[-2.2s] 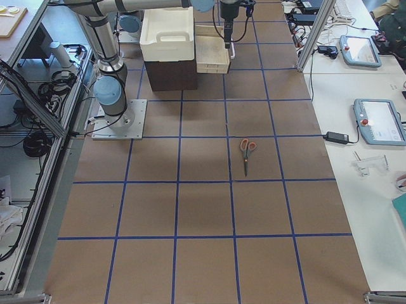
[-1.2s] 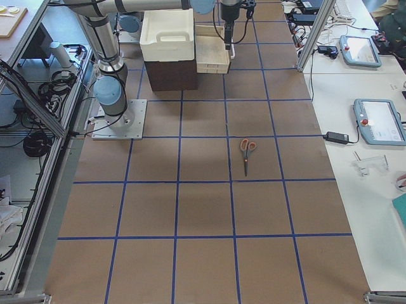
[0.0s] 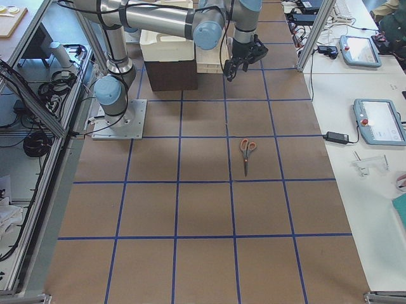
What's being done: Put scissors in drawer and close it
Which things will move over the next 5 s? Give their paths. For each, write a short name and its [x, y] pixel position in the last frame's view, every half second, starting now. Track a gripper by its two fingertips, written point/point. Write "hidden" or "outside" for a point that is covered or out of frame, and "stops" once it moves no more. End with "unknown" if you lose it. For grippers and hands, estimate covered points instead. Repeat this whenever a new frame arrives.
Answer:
orange-handled scissors: [247, 153] [247, 153] [247, 153] [247, 153] [247, 153] [247, 153] [247, 153] [247, 153] [247, 152] [247, 146] [245, 127]
robot's right gripper: [244, 71]/[230, 80] [257, 107]/[238, 112] [257, 133]/[238, 132] [256, 144]/[238, 142] [254, 151]/[238, 149] [253, 154]/[238, 152] [252, 156]/[237, 154] [250, 156]/[239, 155] [248, 156]/[242, 155] [250, 153]/[243, 152] [248, 132]/[241, 132]

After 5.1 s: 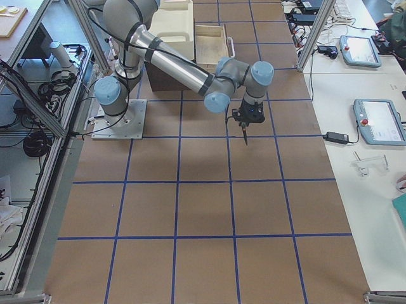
orange-handled scissors: [245, 123] [232, 86] [219, 48] [214, 36] [214, 37] [213, 40] [212, 43] [211, 46] stops
robot's right gripper: [246, 124]/[240, 124] [235, 78]/[228, 78] [219, 43]/[213, 42] [217, 39]/[212, 38] [217, 40]/[211, 39] [215, 43]/[210, 42] [214, 44]/[209, 43] [212, 46]/[207, 46] [213, 44]/[206, 44] [221, 37]/[213, 38] [231, 43]/[223, 45]

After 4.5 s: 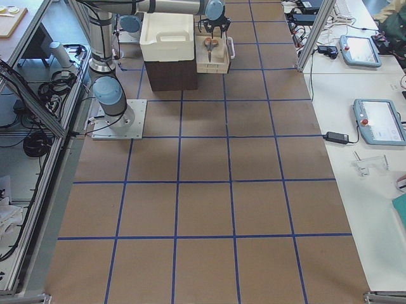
orange-handled scissors: [210, 47] [210, 47] [210, 47] [210, 47] [210, 47] [210, 47] [209, 47] [208, 46] [206, 46] [202, 46] [197, 46]
wooden drawer with white handle: [213, 49] [213, 49] [213, 49] [213, 49] [213, 49] [212, 49] [211, 49] [210, 49] [207, 49] [202, 49] [198, 49]
robot's left gripper: outside outside outside/[228, 2] [238, 10]/[239, 18] [241, 28]/[244, 36] [240, 39]/[244, 48] [235, 42]/[240, 51] [231, 41]/[235, 50] [227, 39]/[231, 49] [224, 39]/[227, 49] [219, 39]/[222, 49]
robot's right gripper: [221, 37]/[213, 38] [231, 44]/[223, 45] [232, 52]/[221, 56] [234, 50]/[223, 59] [231, 42]/[227, 54] [229, 37]/[228, 50] [228, 33]/[227, 46] [228, 33]/[228, 46] [225, 34]/[224, 47] [223, 35]/[222, 47] [222, 33]/[221, 46]

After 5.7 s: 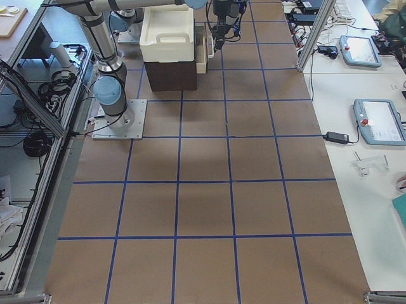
wooden drawer with white handle: [191, 49] [187, 49] [184, 49] stops
robot's left gripper: [211, 41]/[213, 52] [207, 41]/[209, 52] [204, 41]/[206, 52] [203, 41]/[204, 52] [202, 41]/[204, 52] [203, 40]/[204, 51] [211, 31]/[214, 41] [224, 10]/[228, 19] outside outside outside

